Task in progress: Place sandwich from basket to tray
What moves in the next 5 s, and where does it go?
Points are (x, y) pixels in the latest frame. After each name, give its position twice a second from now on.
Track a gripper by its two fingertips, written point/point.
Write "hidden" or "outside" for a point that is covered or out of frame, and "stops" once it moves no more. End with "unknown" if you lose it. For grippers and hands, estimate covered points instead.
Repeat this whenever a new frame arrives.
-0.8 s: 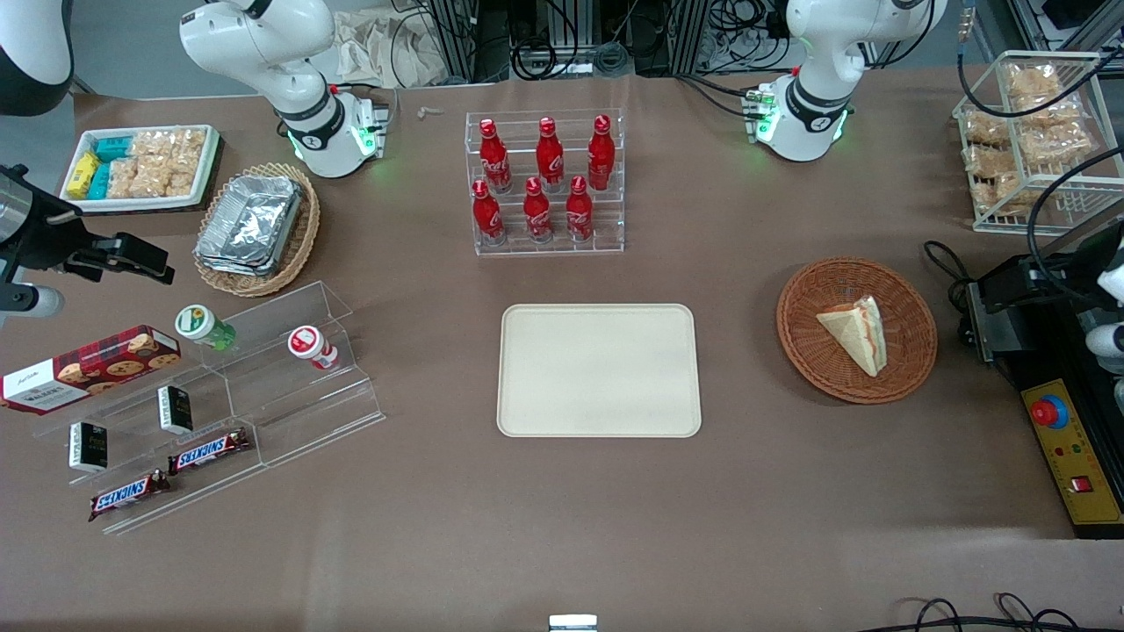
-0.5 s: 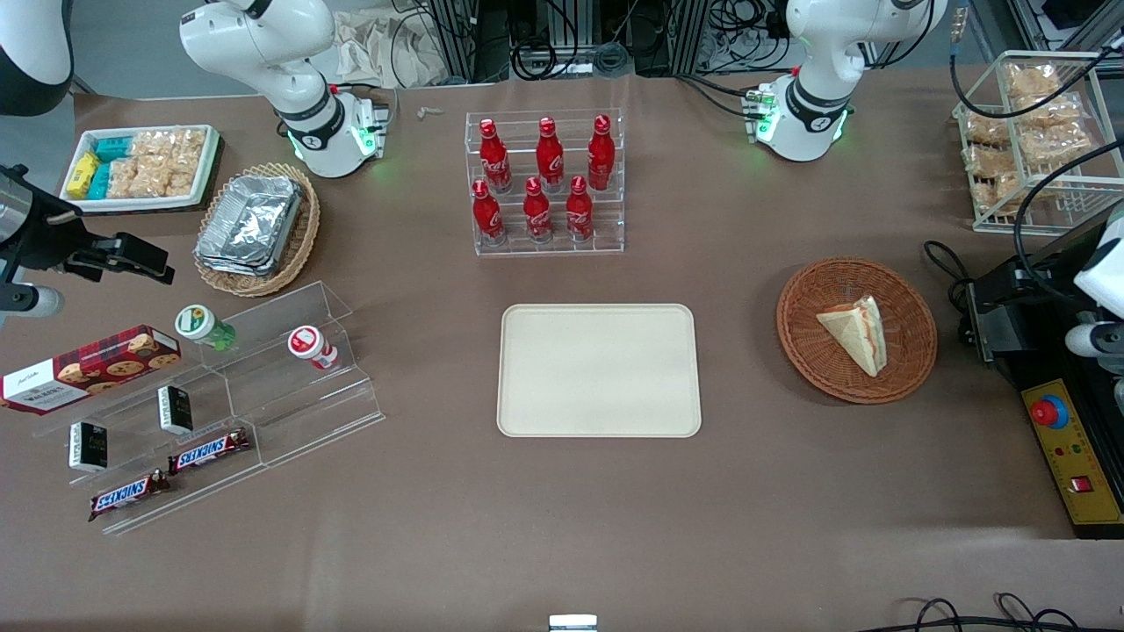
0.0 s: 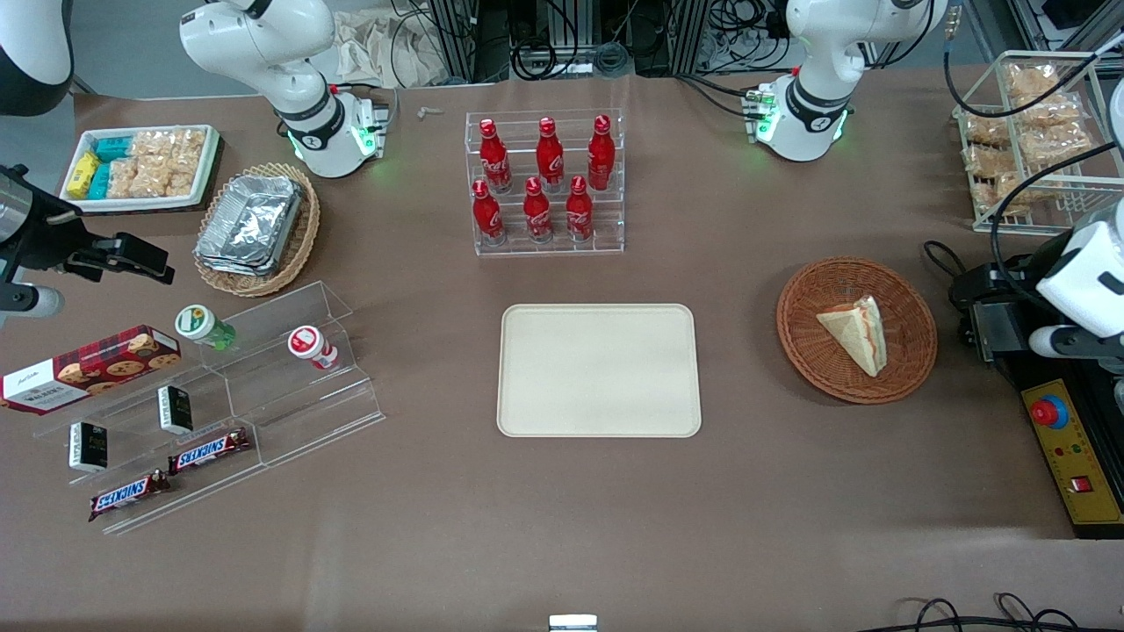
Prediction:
triangular sandwich: (857, 334) (857, 334) (857, 334) (857, 334) (857, 334) (857, 334) (859, 335) (874, 334) (900, 324) (861, 316) (776, 325)
gripper: (962, 303)/(1040, 303) (932, 293)/(1002, 291) (883, 302)/(939, 290) (865, 301)/(917, 288) (846, 321)/(891, 302) (846, 327)/(887, 306) (848, 326)/(875, 311) (871, 321)/(879, 317) (910, 307)/(921, 302) (867, 295)/(878, 292) (769, 300)/(779, 300)

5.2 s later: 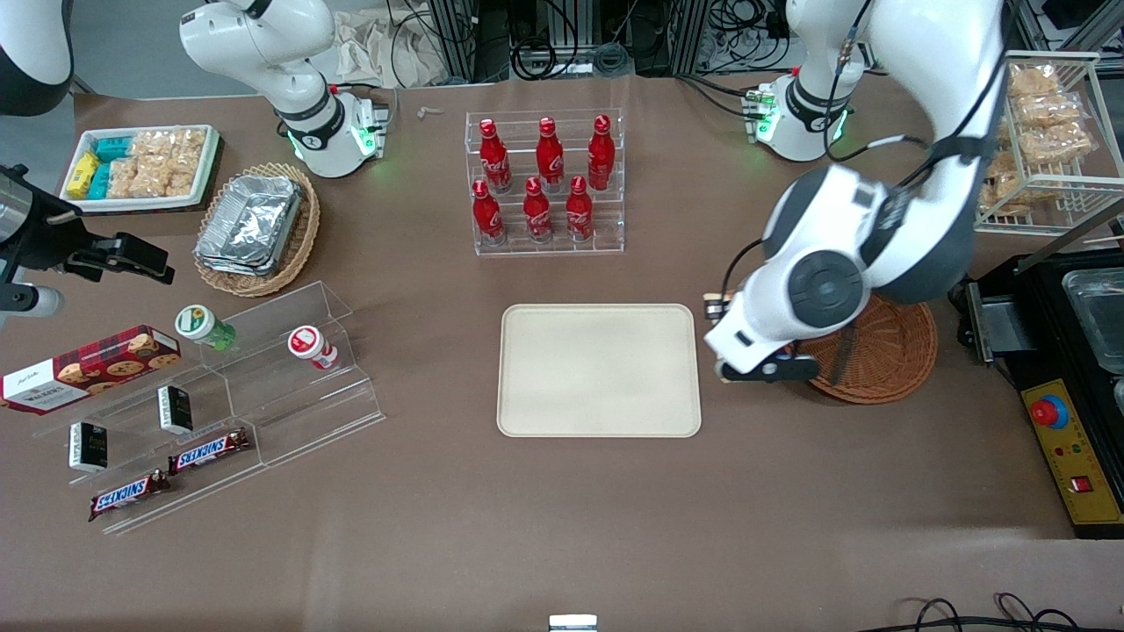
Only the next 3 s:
triangular sandwich: (739, 334) (686, 358) (669, 371) stops
gripper: (735, 315)/(744, 314) (688, 339)/(696, 338) (671, 355)/(679, 355) (663, 361)/(691, 358) (726, 364)/(779, 348) (838, 352)/(900, 334) (906, 328)/(978, 317)

